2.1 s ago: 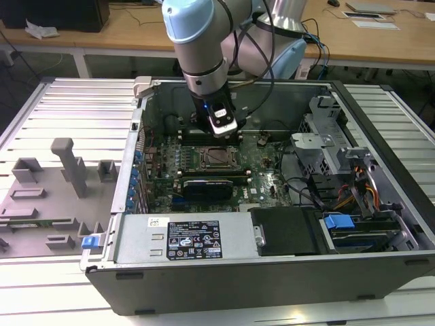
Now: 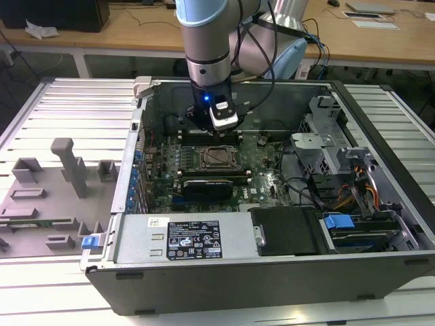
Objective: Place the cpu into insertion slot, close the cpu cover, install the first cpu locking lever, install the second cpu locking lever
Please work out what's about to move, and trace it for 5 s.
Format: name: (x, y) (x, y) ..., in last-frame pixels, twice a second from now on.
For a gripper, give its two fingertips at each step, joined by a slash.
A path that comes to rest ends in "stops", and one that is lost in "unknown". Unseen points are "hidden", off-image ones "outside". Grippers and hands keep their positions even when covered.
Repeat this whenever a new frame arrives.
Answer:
gripper: (218, 143)/(218, 143) (218, 144)/(218, 144) (219, 147)/(218, 147) (219, 150)/(218, 150) (218, 152)/(218, 152) (217, 153)/(217, 153) (217, 154)/(217, 154) (218, 154)/(217, 154) (218, 155)/(217, 155) (218, 151)/(218, 151) (218, 148)/(218, 148)

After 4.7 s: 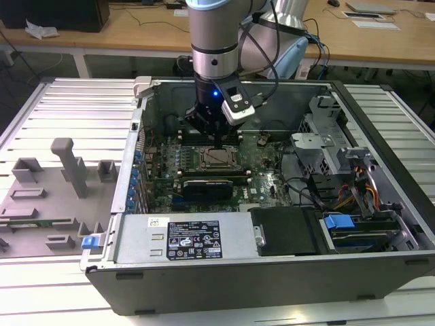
gripper: (218, 149)/(218, 149) (218, 148)/(218, 148) (218, 148)/(218, 148) (218, 147)/(218, 147) (219, 149)/(218, 149) (219, 152)/(219, 152) (219, 151)/(219, 151) (219, 152)/(219, 152) (220, 157)/(219, 157) (220, 160)/(220, 160) (217, 160)/(217, 160)

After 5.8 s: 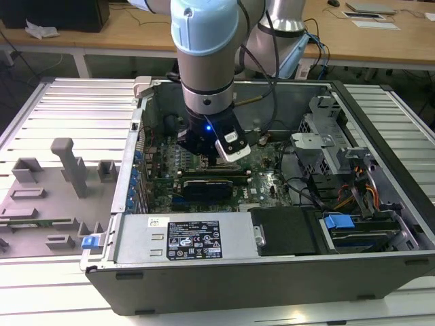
gripper: (213, 164)/(213, 164) (211, 164)/(211, 164) (210, 166)/(209, 166) (206, 167)/(206, 167) (204, 167)/(204, 167) (204, 169)/(204, 169) (203, 168)/(203, 168) (201, 168)/(201, 168) stops

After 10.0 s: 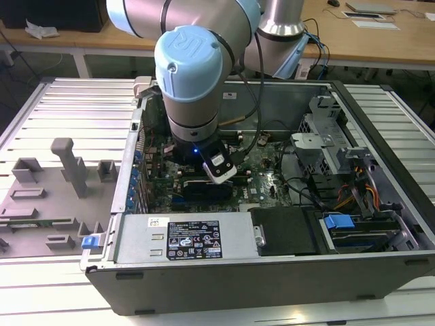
gripper: (199, 169)/(198, 169) (199, 168)/(199, 168) (201, 168)/(201, 168) (202, 169)/(202, 169) (202, 166)/(202, 166) (201, 165)/(200, 165) (200, 166)/(199, 166) (200, 166)/(199, 166) (200, 167)/(199, 167) (200, 166)/(199, 166) (201, 159)/(201, 159)

